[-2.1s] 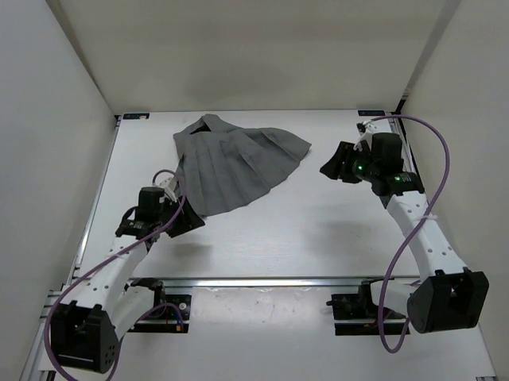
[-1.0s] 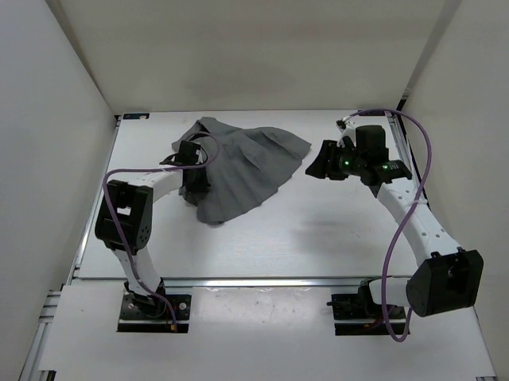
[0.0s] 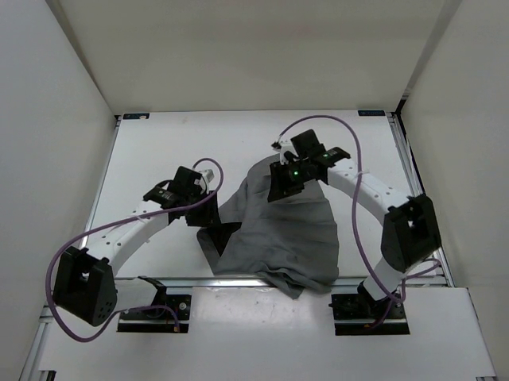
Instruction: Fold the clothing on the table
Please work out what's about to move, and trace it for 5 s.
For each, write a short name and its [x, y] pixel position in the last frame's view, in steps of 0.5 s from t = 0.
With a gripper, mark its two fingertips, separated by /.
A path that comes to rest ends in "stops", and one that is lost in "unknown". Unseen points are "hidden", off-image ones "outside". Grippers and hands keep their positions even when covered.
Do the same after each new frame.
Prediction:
grey pleated skirt: [276, 231] [279, 215] [282, 202] [282, 202] [282, 202] [279, 201] [275, 193] [275, 190] [277, 190] [280, 193] [292, 202]
robot's left gripper: [208, 224]/[220, 224] [198, 228]/[210, 227] [200, 223]/[212, 222] [215, 205]/[230, 207] [213, 204]/[225, 207] [207, 196]/[207, 196] [193, 211]/[193, 211] [209, 224]/[209, 224] [215, 227]/[215, 227] stops
robot's right gripper: [269, 200]/[275, 198] [282, 217]/[285, 217] [272, 160]/[276, 161] [273, 219]/[280, 218] [277, 221]/[284, 221] [279, 225]/[285, 226] [300, 212]/[306, 213] [278, 188]/[298, 189] [265, 195]/[281, 199] [277, 203]/[277, 203] [322, 234]/[331, 237]

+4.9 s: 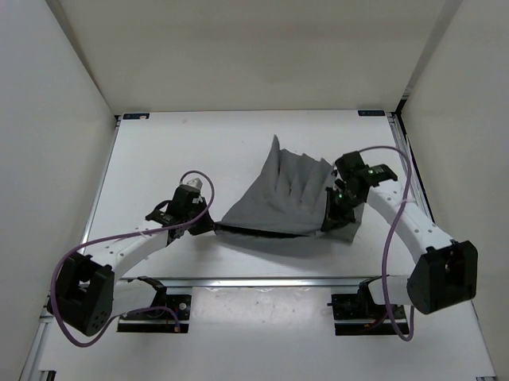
grey pleated skirt: [292, 199] [290, 213] [282, 204] [265, 186] [257, 178] [257, 178] [256, 178] [257, 179] [261, 179] [263, 187] [270, 196]
robot's left gripper: [215, 226]/[215, 226] [215, 232]/[215, 232] [215, 231]/[215, 231] [219, 228]/[219, 228] [219, 227]/[219, 227] [216, 227]/[216, 227] [214, 227]/[214, 227] [213, 228]/[213, 228] [229, 207]/[241, 204] [207, 210]/[219, 204] [215, 228]/[227, 224]
robot's right gripper: [324, 229]/[324, 230] [318, 232]/[339, 237] [315, 221]/[315, 221] [298, 170]/[310, 172] [295, 186]/[304, 184] [299, 189]/[306, 188] [296, 197]/[302, 196] [299, 199]/[299, 199] [303, 180]/[303, 180] [262, 155]/[262, 155] [325, 223]/[325, 223]

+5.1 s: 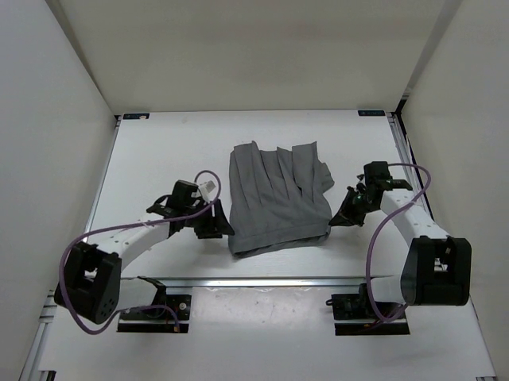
grey pleated skirt: [278, 198] [279, 199] [279, 196] [275, 179] [275, 177] [273, 179] [273, 179] [275, 179] [281, 180] [290, 184] [299, 187]
robot's left gripper: [222, 236]/[234, 233] [224, 247]/[234, 245] [238, 256]/[238, 256] [219, 203]/[219, 203] [224, 228]/[224, 228] [220, 221]/[220, 221] [219, 215]/[219, 215] [219, 207]/[219, 207] [216, 204]/[216, 204] [219, 213]/[219, 213] [230, 212]/[230, 212]
robot's right gripper: [331, 224]/[331, 224] [331, 224]/[331, 224] [336, 222]/[336, 222] [290, 209]/[290, 209] [303, 218]/[303, 218] [300, 217]/[300, 217] [300, 217]/[300, 217] [301, 215]/[301, 215] [310, 221]/[310, 221] [320, 225]/[320, 225] [330, 232]/[330, 232]

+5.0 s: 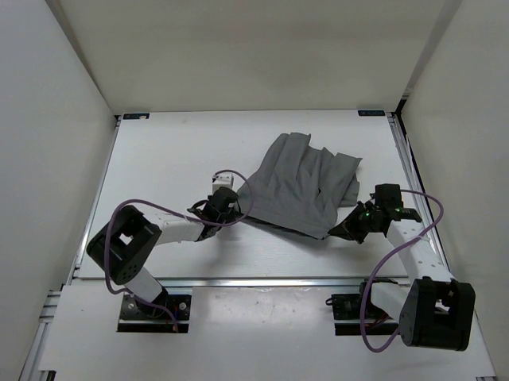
grey pleated skirt: [300, 187] [299, 188] [298, 189] [303, 191] [300, 181] [295, 167] [285, 165] [265, 193] [268, 192] [271, 192] [276, 217]
robot's left gripper: [230, 212]/[230, 212] [223, 215]/[233, 214] [221, 210]/[229, 207] [232, 210]/[239, 207] [251, 219]/[251, 219] [233, 185]/[233, 185] [225, 137]/[225, 137] [198, 140]/[198, 140] [226, 110]/[226, 110] [219, 155]/[219, 155] [203, 237]/[220, 230]
robot's right gripper: [330, 232]/[330, 232] [330, 234]/[330, 234] [332, 235]/[332, 235] [333, 236]/[333, 236] [334, 235]/[334, 235] [338, 202]/[338, 202] [340, 129]/[340, 129] [347, 140]/[347, 140] [339, 103]/[339, 103] [336, 150]/[336, 150] [325, 221]/[340, 232]

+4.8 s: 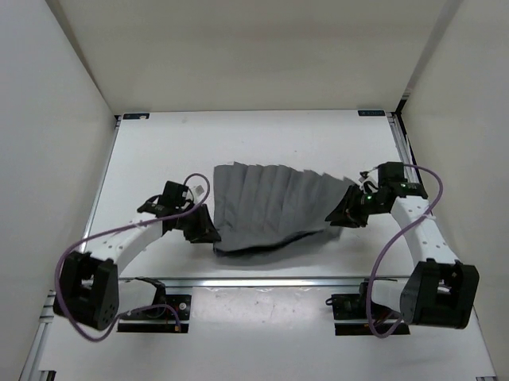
grey pleated skirt: [275, 208] [277, 229] [277, 226] [277, 211] [275, 201] [275, 201] [275, 201] [275, 201] [275, 201] [274, 203] [276, 209]
robot's left gripper: [214, 239]/[220, 237] [208, 246]/[224, 241] [231, 210]/[231, 210] [237, 205]/[237, 205] [226, 171]/[230, 169] [222, 215]/[239, 214] [229, 242]/[246, 241] [229, 258]/[245, 255] [243, 259]/[243, 259] [242, 257]/[242, 257] [229, 261]/[229, 261]
robot's right gripper: [327, 219]/[330, 222] [323, 237]/[338, 245] [336, 244]/[336, 244] [326, 199]/[326, 199] [327, 167]/[336, 171] [342, 211]/[354, 217] [335, 216]/[346, 221] [335, 221]/[346, 227] [335, 222]/[346, 228] [330, 238]/[330, 238] [324, 271]/[324, 271]

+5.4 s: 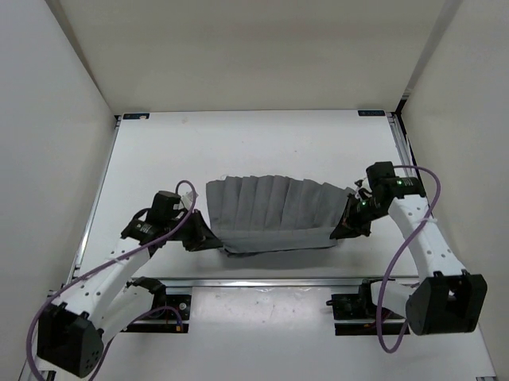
grey pleated skirt: [277, 214] [277, 199] [276, 199] [273, 212] [270, 206] [270, 206] [270, 203] [270, 192] [270, 192] [272, 196] [274, 199]
robot's left gripper: [220, 244]/[220, 244] [229, 199]/[229, 199] [215, 221]/[215, 221] [222, 206]/[222, 206] [210, 180]/[219, 170] [233, 198]/[233, 198] [219, 220]/[219, 220] [219, 205]/[219, 205] [214, 205]/[214, 205] [217, 210]/[217, 210] [232, 215]/[232, 215]
robot's right gripper: [333, 237]/[333, 237] [332, 200]/[332, 200] [328, 234]/[328, 234] [324, 207]/[324, 207] [329, 173]/[333, 177] [310, 185]/[311, 185] [306, 208]/[306, 208] [321, 178]/[342, 186] [323, 188]/[341, 199] [300, 198]/[301, 199] [328, 201]/[328, 201]

